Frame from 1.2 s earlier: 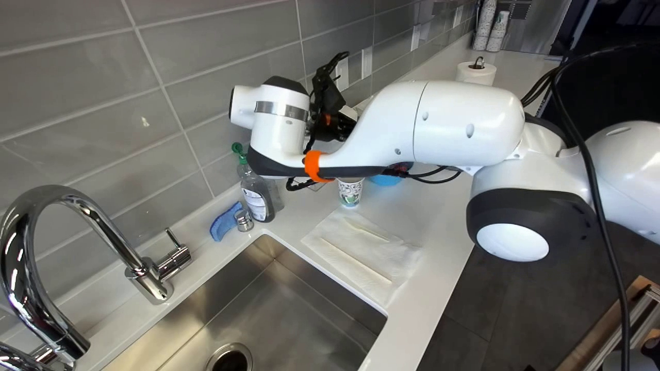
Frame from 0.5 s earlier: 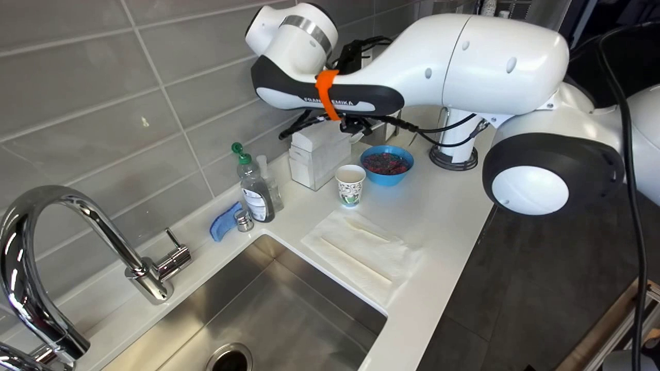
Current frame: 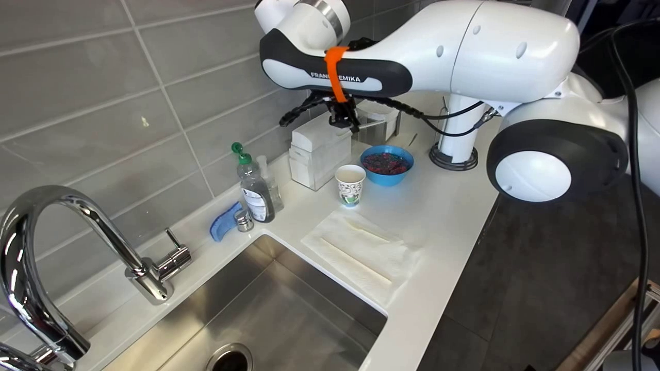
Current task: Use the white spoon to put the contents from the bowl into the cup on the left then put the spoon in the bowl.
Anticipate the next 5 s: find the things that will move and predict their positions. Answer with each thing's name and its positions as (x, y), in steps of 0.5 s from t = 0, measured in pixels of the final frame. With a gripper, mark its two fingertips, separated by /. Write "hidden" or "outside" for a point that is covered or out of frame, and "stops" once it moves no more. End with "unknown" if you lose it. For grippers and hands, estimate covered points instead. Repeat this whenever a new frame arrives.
white plastic spoon: (366, 126) (358, 124) (344, 120) (330, 117) (320, 117) (331, 125) (349, 131) (356, 132) (366, 138) (383, 146) (390, 149)
gripper: (358, 125)/(357, 129) (352, 121)/(350, 125) (340, 117)/(338, 120) (332, 113)/(329, 116) (322, 116)/(319, 118) (333, 124)/(329, 126) (351, 130)/(347, 132) (359, 133)/(354, 134) (369, 140)/(364, 141) (387, 148)/(382, 149) (396, 151)/(391, 152)

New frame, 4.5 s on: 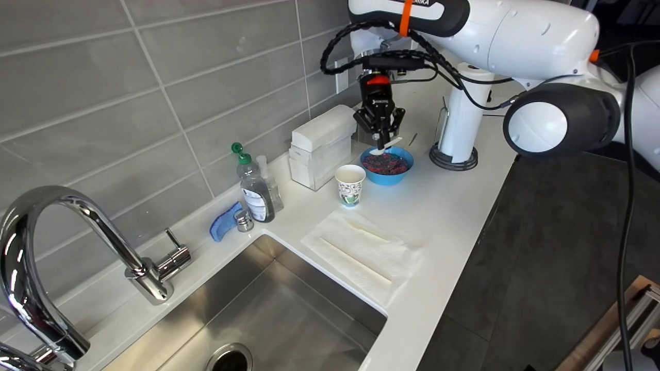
white plastic spoon: (385, 146) (390, 149) (394, 153) (393, 161) (390, 168) stops
gripper: (388, 149)/(384, 149) (396, 151)/(391, 152) (398, 153)/(393, 153) (398, 163)/(393, 163) (395, 168)/(390, 169) (394, 172)/(390, 173) (392, 172)/(388, 172) (392, 172)/(388, 173) (395, 171)/(382, 172) (386, 153)/(362, 157) (360, 144)/(339, 153)

